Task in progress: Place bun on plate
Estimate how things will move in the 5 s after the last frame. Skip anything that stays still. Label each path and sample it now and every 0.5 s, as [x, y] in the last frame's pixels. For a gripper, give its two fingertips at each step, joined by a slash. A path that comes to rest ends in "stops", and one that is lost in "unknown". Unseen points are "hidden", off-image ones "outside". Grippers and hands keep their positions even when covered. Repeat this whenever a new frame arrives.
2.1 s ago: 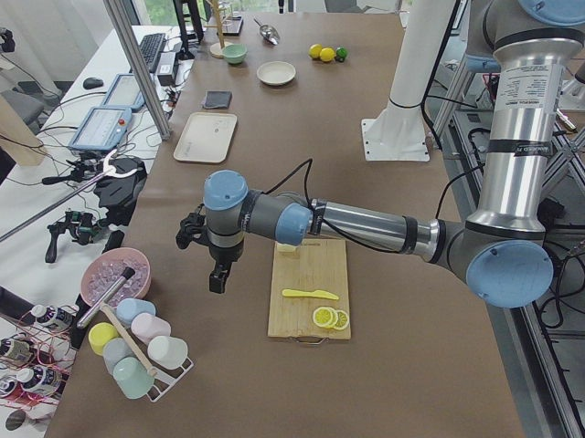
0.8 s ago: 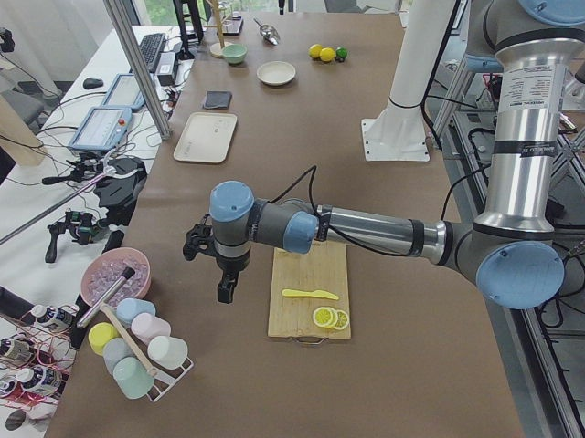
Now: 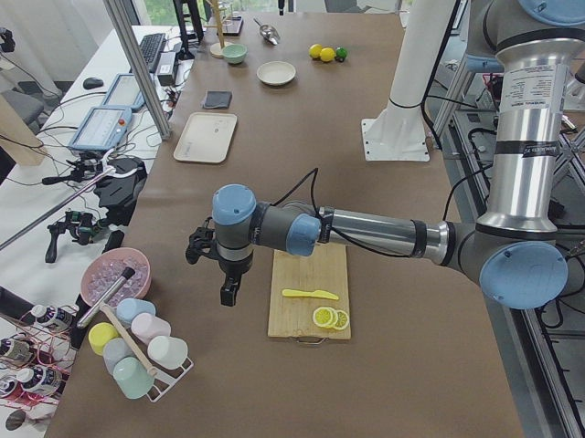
robot's left gripper: [231, 303]/[242, 273] [232, 303]/[242, 273] [232, 303]/[242, 273] [232, 303]/[242, 273] [232, 303]/[242, 273] [229, 297]/[240, 268] [221, 276]/[234, 249] [220, 273]/[228, 245] [214, 268]/[223, 239] stops
robot's right gripper: [283, 19]/[284, 11] [283, 19]/[284, 11] [283, 19]/[284, 11] [283, 19]/[284, 11] [283, 19]/[284, 11] [281, 20]/[282, 13] [273, 35]/[273, 28] [280, 51]/[278, 44] [283, 58]/[282, 51] [277, 65]/[277, 58] [278, 68]/[279, 61]

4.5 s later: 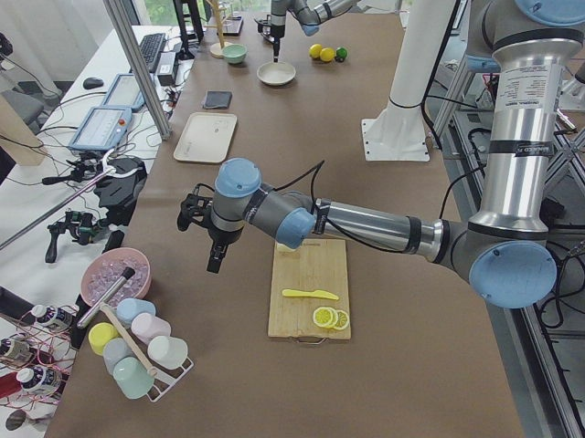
round cream plate: [276, 73] [277, 74] [277, 74] [277, 78] [275, 90] [273, 101] [276, 114] [281, 127] [285, 140] stops
robot's left gripper: [213, 269]/[223, 240] [211, 266]/[222, 238] [211, 265]/[221, 236] [211, 263]/[221, 235] [211, 262]/[221, 234] [213, 267]/[223, 238] [214, 270]/[223, 241] [216, 272]/[221, 242] [230, 269]/[232, 239] [264, 249]/[260, 223] [279, 244]/[276, 221]
robot's right gripper: [277, 66]/[277, 58] [278, 69]/[279, 62] [280, 70]/[280, 67] [278, 69]/[278, 68] [268, 71]/[268, 70] [270, 91]/[270, 90] [283, 116]/[283, 116] [284, 124]/[284, 124] [284, 127]/[283, 123] [275, 115]/[275, 108] [270, 104]/[270, 98]

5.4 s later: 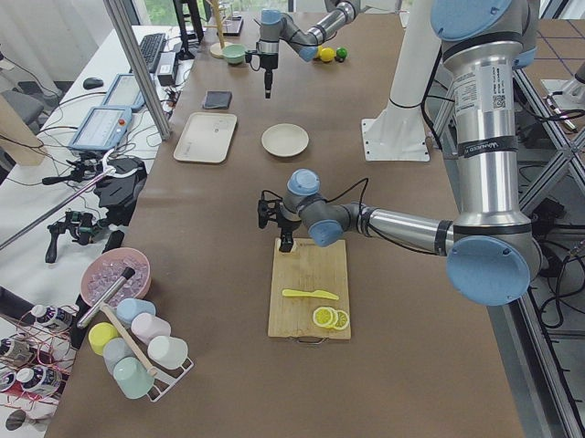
pale bun: [287, 245] [287, 245] [287, 245] [287, 245] [286, 241] [279, 226] [259, 190] [263, 163] [278, 140] [283, 136] [284, 137]
robot's left gripper: [281, 250]/[280, 228] [282, 253]/[282, 235] [282, 254]/[282, 239] [282, 251]/[282, 240] [281, 247]/[281, 240] [275, 235]/[275, 230] [254, 198]/[254, 193] [262, 153]/[261, 149] [278, 138]/[277, 134] [280, 140]/[279, 137] [285, 141]/[284, 134]
robot's right gripper: [268, 102]/[269, 96] [268, 101]/[268, 95] [267, 100]/[268, 94] [267, 97]/[268, 92] [268, 95]/[269, 90] [270, 90]/[270, 85] [270, 82]/[271, 78] [266, 65]/[266, 61] [268, 45]/[269, 40] [273, 39]/[275, 35] [274, 39]/[275, 34]

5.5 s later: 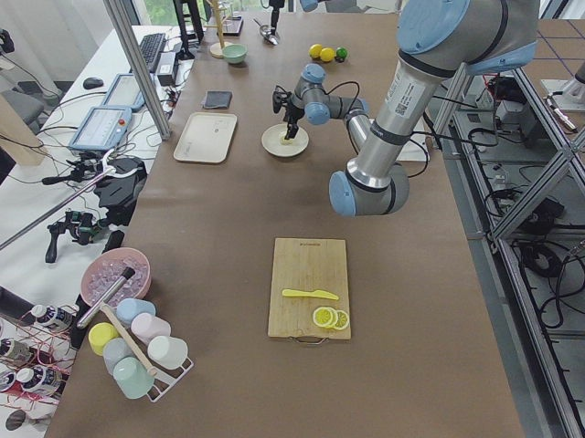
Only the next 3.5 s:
robot's left gripper: [286, 140]/[285, 123] [254, 137]/[254, 120] [232, 156]/[234, 139] [216, 182]/[220, 164] [203, 224]/[212, 201] [211, 276]/[221, 247] [233, 310]/[241, 279] [234, 313]/[242, 281]
robot's right gripper: [274, 39]/[275, 34] [281, 39]/[282, 34] [291, 37]/[292, 30] [295, 16]/[295, 7] stops

